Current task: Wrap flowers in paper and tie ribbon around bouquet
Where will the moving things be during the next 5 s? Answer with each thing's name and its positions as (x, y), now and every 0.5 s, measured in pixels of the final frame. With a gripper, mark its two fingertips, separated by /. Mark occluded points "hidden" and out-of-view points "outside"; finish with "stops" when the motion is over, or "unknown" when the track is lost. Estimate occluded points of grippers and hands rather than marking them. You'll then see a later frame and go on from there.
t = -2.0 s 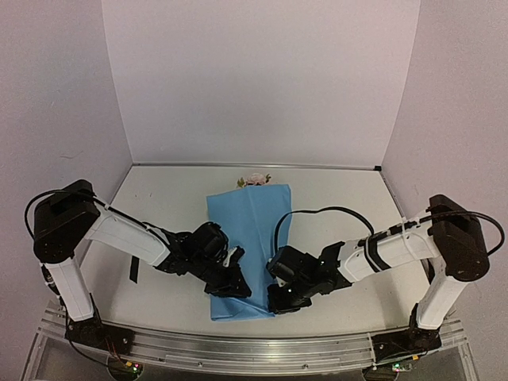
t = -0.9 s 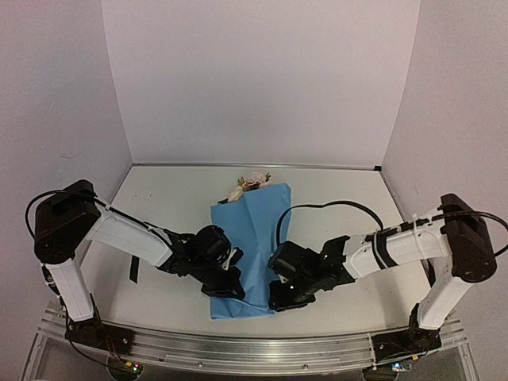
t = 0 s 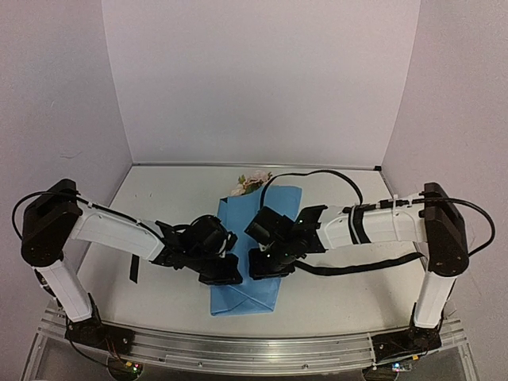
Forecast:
left gripper: (239, 283)/(242, 279) (225, 256)/(228, 252) (230, 259)/(233, 255) (232, 259)/(235, 255) (223, 264)/(226, 260) (218, 267)/(221, 263) (216, 268)/(219, 264) (198, 260)/(202, 255) (170, 247)/(176, 240) (141, 234)/(149, 226) (148, 220)/(154, 214)
right gripper: (254, 279)/(250, 275) (249, 299)/(245, 294) (249, 301)/(245, 296) (249, 301)/(245, 296) (244, 300)/(240, 295) (231, 296)/(227, 291) (227, 297)/(223, 293) stops

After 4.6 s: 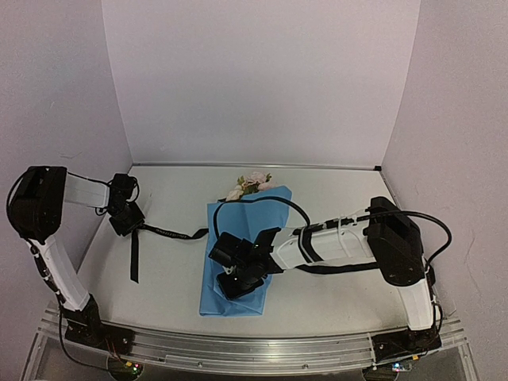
black printed ribbon: (278, 256) (282, 254) (287, 253) (291, 253) (287, 252) (287, 254) (288, 256) (292, 257) (296, 258) stops
left gripper: (136, 231)/(144, 223) (153, 216)/(158, 211) (172, 206)/(175, 202) (192, 205)/(195, 200) (195, 204)/(198, 200) (211, 219)/(214, 215) (222, 236)/(225, 232) stops
right gripper: (229, 299)/(225, 295) (229, 300)/(225, 296) (229, 300)/(225, 296) (229, 300)/(225, 296) (229, 300)/(225, 296) (229, 300)/(225, 296) (245, 297)/(243, 292) (305, 287)/(310, 277) (365, 276)/(378, 262) (398, 269)/(412, 254) (397, 266)/(406, 253)

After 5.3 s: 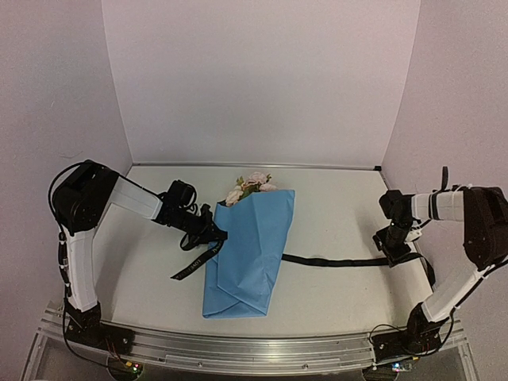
black printed ribbon: (298, 258) (298, 258) (298, 257) (284, 249) (265, 241) (257, 234) (260, 233) (262, 234) stops
left gripper: (225, 239)/(228, 234) (226, 239)/(229, 234) (226, 239)/(229, 234) (228, 234)/(230, 230) (233, 230)/(236, 226) (244, 222)/(246, 218) (260, 221)/(262, 217) (271, 221)/(273, 217) (271, 225)/(273, 221) (264, 223)/(267, 216) (262, 221)/(267, 213)
right gripper: (391, 267)/(394, 253) (379, 271)/(379, 256) (376, 263)/(374, 255) (364, 230)/(356, 222) (296, 216)/(290, 209) (256, 215)/(252, 209) (246, 210)/(241, 203) (247, 209)/(244, 201) (249, 215)/(244, 200) (251, 212)/(239, 192) (260, 207)/(242, 187)

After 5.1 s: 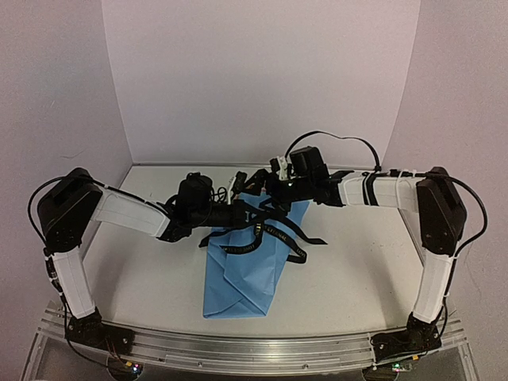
left gripper: (263, 221)/(268, 213) (261, 226)/(265, 220) (264, 222)/(269, 215) (264, 222)/(270, 215) (264, 223)/(271, 216) (259, 220)/(264, 212) (242, 220)/(262, 203) (255, 226)/(266, 216) (262, 224)/(267, 219) (254, 219)/(257, 214) (237, 211)/(238, 207)
right gripper: (261, 206)/(243, 187) (274, 195)/(255, 180) (263, 231)/(261, 215) (262, 232)/(259, 220) (264, 231)/(260, 225) (260, 228)/(256, 224) (260, 233)/(257, 228) (260, 233)/(257, 228) (260, 233)/(256, 229) (261, 226)/(258, 222) (265, 212)/(262, 208)

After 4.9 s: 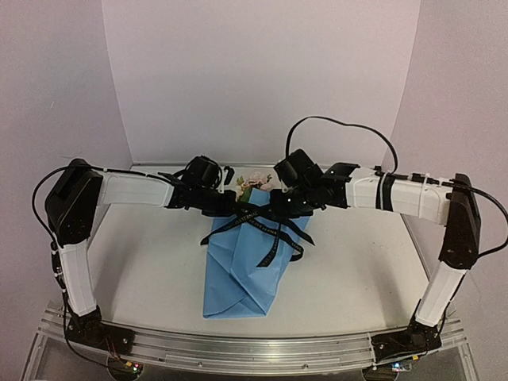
black printed ribbon: (261, 229) (257, 225) (256, 228) (256, 232) (257, 236) (257, 237) (257, 238) (257, 238) (254, 235) (251, 229) (250, 227)
left gripper: (240, 211)/(241, 207) (224, 209)/(226, 204) (220, 209)/(222, 203) (218, 218)/(225, 210) (225, 221)/(232, 213) (236, 221)/(241, 215) (242, 225)/(247, 220) (241, 225)/(246, 220) (228, 214)/(231, 210) (214, 209)/(217, 205) (207, 212)/(210, 207)
right gripper: (264, 213)/(260, 209) (273, 211)/(269, 206) (265, 224)/(261, 218) (263, 233)/(259, 228) (263, 242)/(260, 237) (264, 247)/(260, 241) (264, 247)/(260, 241) (264, 247)/(260, 241) (264, 244)/(260, 239) (262, 229)/(258, 223) (262, 219)/(258, 214)

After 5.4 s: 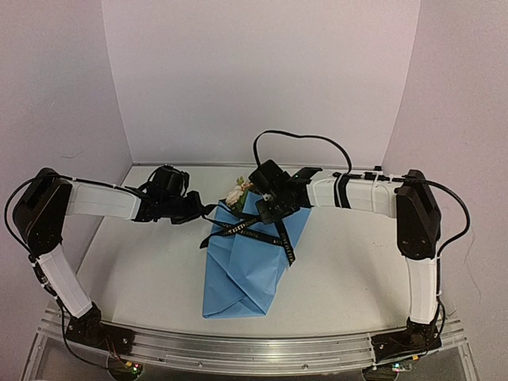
right gripper: (264, 222)/(260, 217) (269, 229)/(264, 221) (276, 238)/(271, 223) (273, 225)/(268, 210) (265, 200)/(260, 188) (259, 202)/(254, 191) (267, 212)/(263, 204) (268, 216)/(264, 208) (264, 218)/(261, 210) stops

